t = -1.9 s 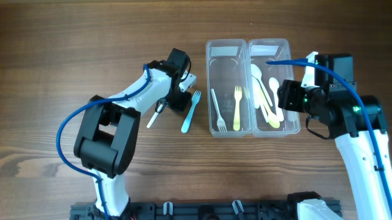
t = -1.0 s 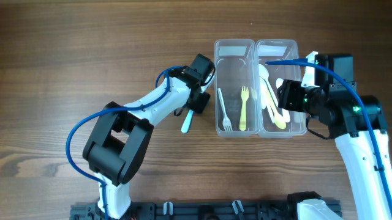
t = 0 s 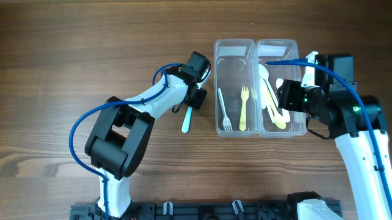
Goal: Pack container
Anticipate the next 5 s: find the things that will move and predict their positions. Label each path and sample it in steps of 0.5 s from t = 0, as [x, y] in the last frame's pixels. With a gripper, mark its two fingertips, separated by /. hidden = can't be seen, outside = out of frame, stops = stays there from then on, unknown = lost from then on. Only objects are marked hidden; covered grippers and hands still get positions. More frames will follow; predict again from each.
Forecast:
blue plastic fork: [189, 111] [187, 109] [192, 97] [219, 93] [229, 102] [227, 107] stops
white plastic fork: hidden hidden hidden [162, 105] hidden [162, 105] [162, 105] [162, 105] [165, 108] [183, 104] [220, 100]
robot's left gripper: [189, 96]/[196, 100] [189, 99]/[193, 101] [187, 86]/[191, 88] [232, 70]/[237, 72] [223, 77]/[238, 82] [152, 71]/[173, 77] [149, 89]/[166, 96] [161, 106]/[170, 111] [167, 107]/[167, 107] [182, 90]/[183, 90] [233, 81]/[234, 81]
robot's right gripper: [279, 91]/[299, 94] [280, 92]/[298, 95] [280, 92]/[298, 95] [279, 92]/[298, 94] [294, 85]/[322, 90] [328, 82]/[361, 100] [342, 89]/[369, 112] [340, 90]/[367, 113] [340, 89]/[365, 113] [339, 89]/[364, 112] [336, 88]/[361, 111]

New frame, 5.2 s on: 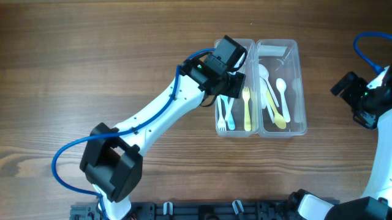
robot's left gripper: [233, 83]/[240, 86] [198, 69]/[212, 72] [117, 81]/[160, 85] stops
robot's right gripper: [335, 87]/[359, 110] [335, 80]/[363, 97] [318, 88]/[351, 94] [318, 85]/[349, 92] [317, 86]/[342, 100] [319, 75]/[348, 79] [292, 104]/[332, 90] [281, 112]/[317, 105] [266, 129]/[298, 117] stops

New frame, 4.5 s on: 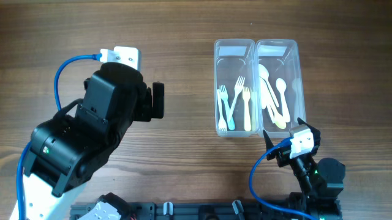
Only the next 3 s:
robot's left gripper: [115, 81]/[158, 85] [115, 81]/[158, 85] [100, 76]/[144, 75] [69, 90]/[107, 81] [96, 123]/[126, 116] [104, 129]/[132, 122] [105, 129]/[133, 123]

